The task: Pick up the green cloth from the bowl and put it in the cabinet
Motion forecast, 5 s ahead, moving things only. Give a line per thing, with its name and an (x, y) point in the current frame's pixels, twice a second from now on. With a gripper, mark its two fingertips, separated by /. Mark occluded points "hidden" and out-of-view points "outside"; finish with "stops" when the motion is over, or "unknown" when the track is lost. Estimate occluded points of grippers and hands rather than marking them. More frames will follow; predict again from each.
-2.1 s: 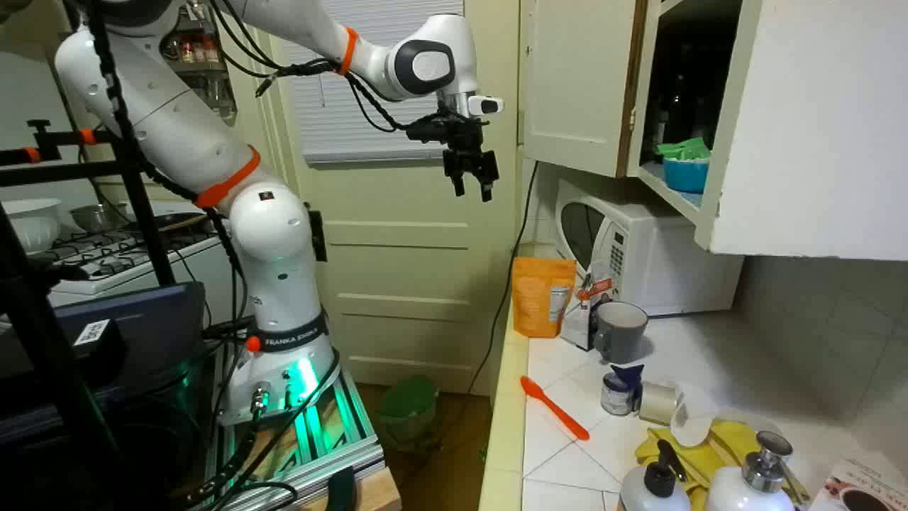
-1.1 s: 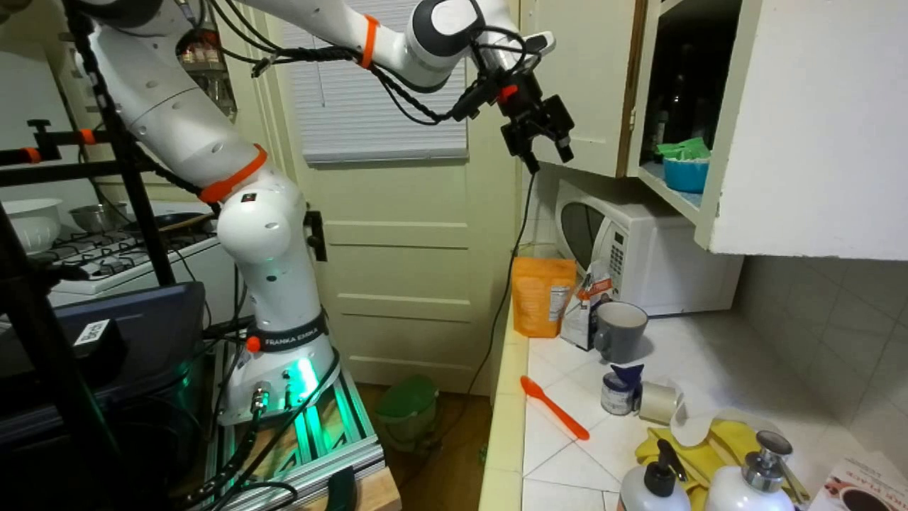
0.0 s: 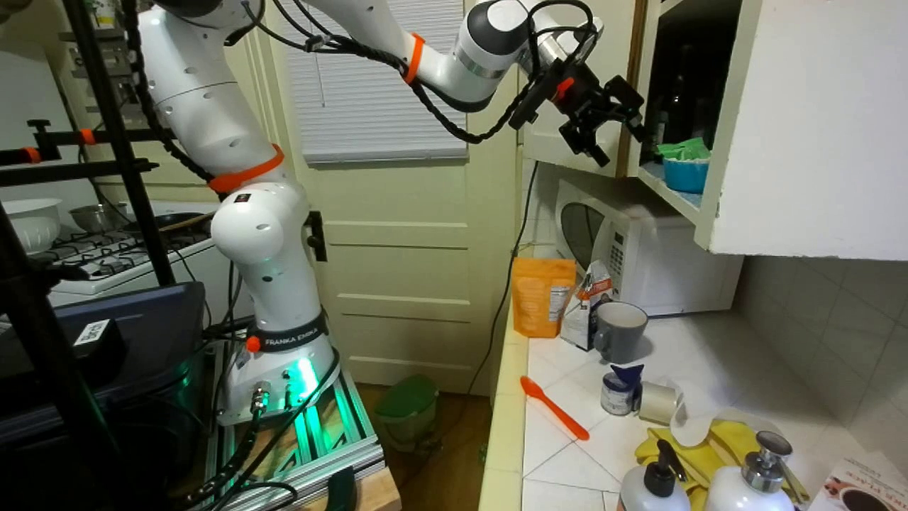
green cloth: (685, 149) (685, 149) (685, 149) (685, 149) (687, 148) (689, 148) (697, 139) (705, 121) (702, 95) (693, 81) (682, 85)
gripper: (644, 139)/(608, 164) (660, 134)/(629, 157) (665, 129)/(638, 149) (666, 132)/(641, 148) (673, 138)/(659, 147) (672, 142)/(672, 142) (680, 130)/(679, 130) (695, 102)/(694, 102) (687, 73)/(687, 74) (673, 52)/(673, 52) (668, 59)/(667, 60)

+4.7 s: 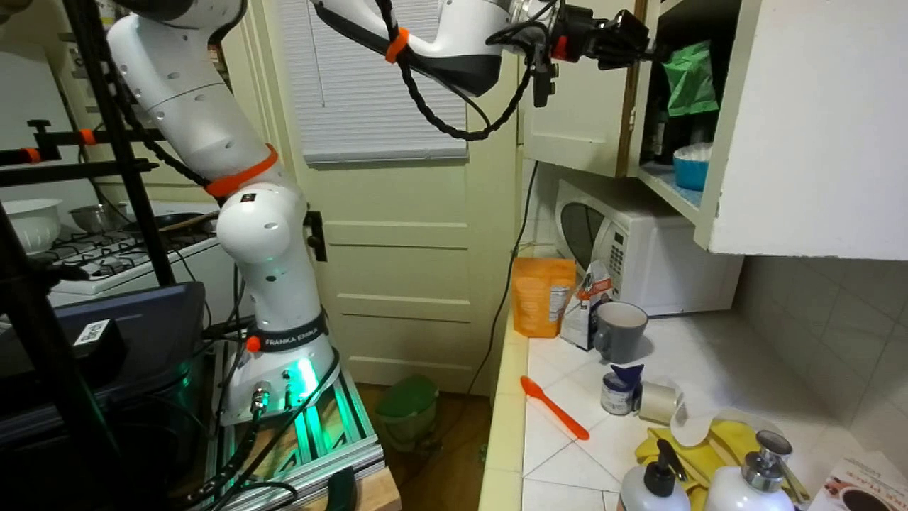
green cloth: (690, 80) (679, 87) (680, 79) (679, 63) (673, 43) (662, 27) (662, 9) hidden hidden hidden hidden
gripper: (671, 53)/(670, 54) (664, 58)/(664, 58) (663, 56)/(662, 56) (666, 24)/(666, 25) (655, 18)/(654, 18) outside outside outside outside outside outside

